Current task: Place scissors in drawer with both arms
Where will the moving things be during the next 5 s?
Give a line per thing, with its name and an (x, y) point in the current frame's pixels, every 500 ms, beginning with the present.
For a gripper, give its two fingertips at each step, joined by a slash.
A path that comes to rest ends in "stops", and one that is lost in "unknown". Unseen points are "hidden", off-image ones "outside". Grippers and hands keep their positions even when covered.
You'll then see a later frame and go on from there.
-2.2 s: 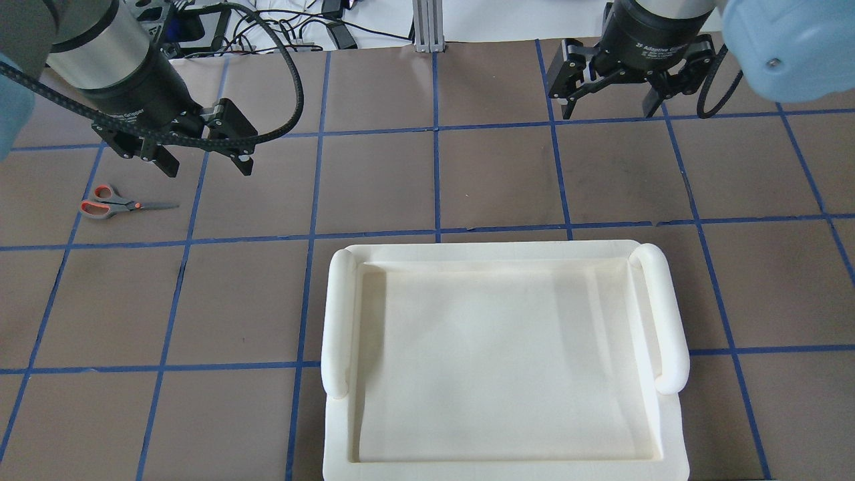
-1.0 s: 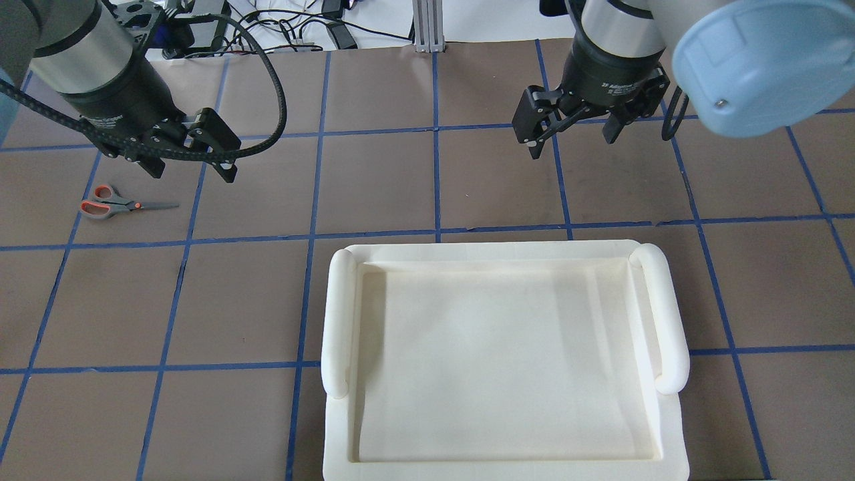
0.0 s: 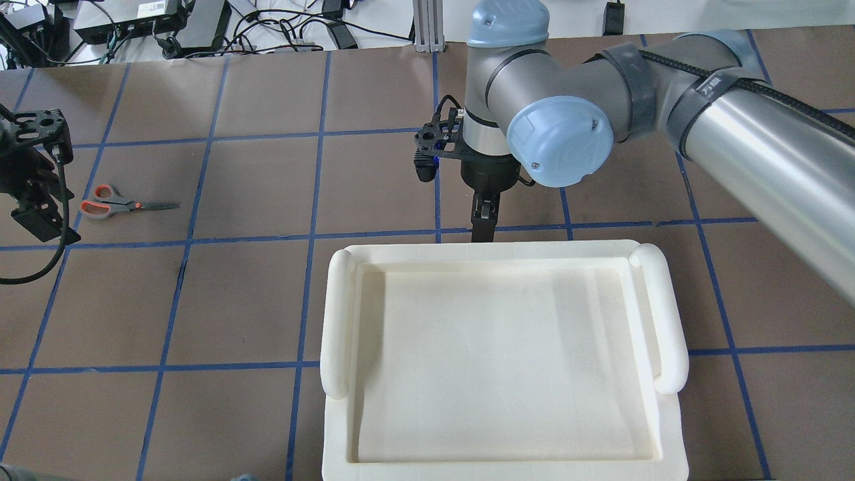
orange-handled scissors: (122, 204) (122, 204) (122, 204) (122, 204) (123, 205) (124, 205) (123, 207) (123, 207) (120, 203) (118, 192) (118, 179)
wooden drawer with white handle: hidden hidden hidden hidden hidden hidden (474, 278) (476, 266) (472, 255) (470, 247) (469, 240)
robot's left gripper: (72, 203)/(78, 241) (89, 183)/(79, 225) (107, 185)/(90, 221) (121, 187)/(105, 221) (127, 193)/(113, 226) (130, 198)/(119, 228) (133, 204)/(127, 220) (133, 203)/(128, 217) (131, 201)/(126, 214) (122, 188)/(118, 201) (127, 176)/(121, 190)
robot's right gripper: (481, 252)/(487, 209) (477, 266)/(477, 222) (476, 267)/(475, 225) (474, 263)/(473, 227) (472, 255)/(471, 226) (468, 241)/(467, 213) (464, 221)/(464, 195) (467, 207)/(467, 181) (464, 198)/(463, 172) (461, 191)/(461, 166) (460, 185)/(460, 160)

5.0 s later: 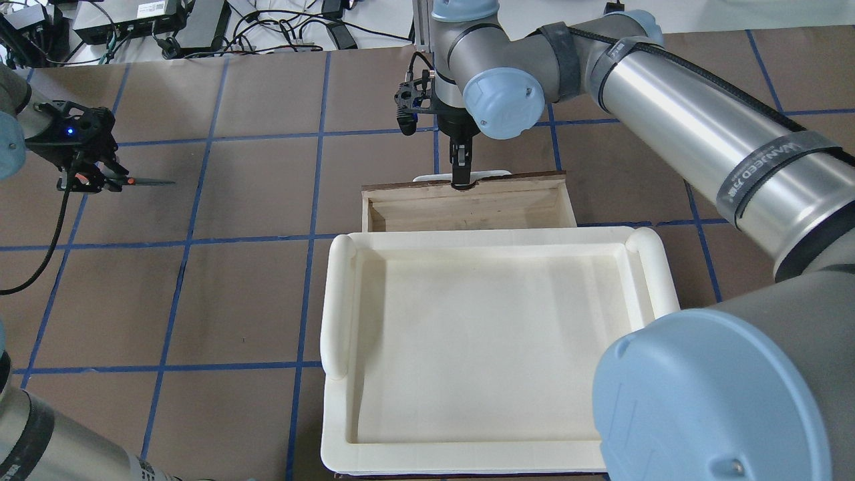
orange-handled scissors: (118, 179) (121, 174) (122, 174) (124, 171) (145, 164) (192, 163) (274, 170) (340, 180) (390, 202) (437, 226) (450, 234)
robot's left gripper: (127, 177)/(121, 191) (131, 171)/(125, 186) (131, 172)/(125, 186) (132, 168)/(126, 183) (155, 159)/(150, 175) (202, 157)/(198, 173) (289, 167)/(288, 183) (366, 182)/(366, 200) (419, 199)/(420, 216) (444, 223)/(446, 240) (451, 234)/(453, 250)
robot's right gripper: (460, 186)/(460, 160) (462, 178)/(462, 152) (461, 172)/(462, 147) (466, 169)/(467, 141) (483, 126)/(498, 82) (541, 83)/(581, 41) (576, 90)/(641, 68) (585, 96)/(658, 81) (596, 90)/(673, 78) (591, 91)/(669, 85) (589, 96)/(666, 91)

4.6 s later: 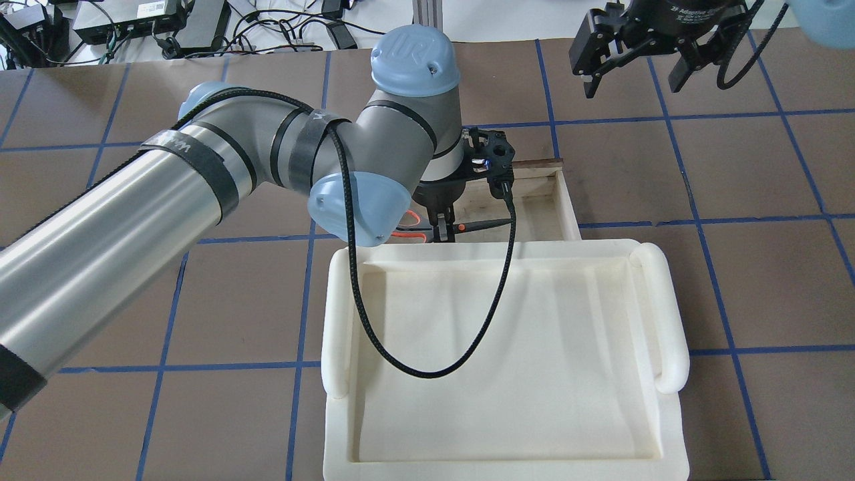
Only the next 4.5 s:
orange-handled scissors: (442, 228) (451, 235) (457, 240) stops
robot's left gripper: (445, 224)/(447, 241) (452, 235)/(454, 252) (454, 241)/(456, 258) (456, 237)/(458, 259) (447, 210)/(452, 237) (354, 171)/(363, 197) (239, 133)/(273, 169) (192, 142)/(259, 153) (180, 164)/(252, 159) (181, 169)/(253, 161)

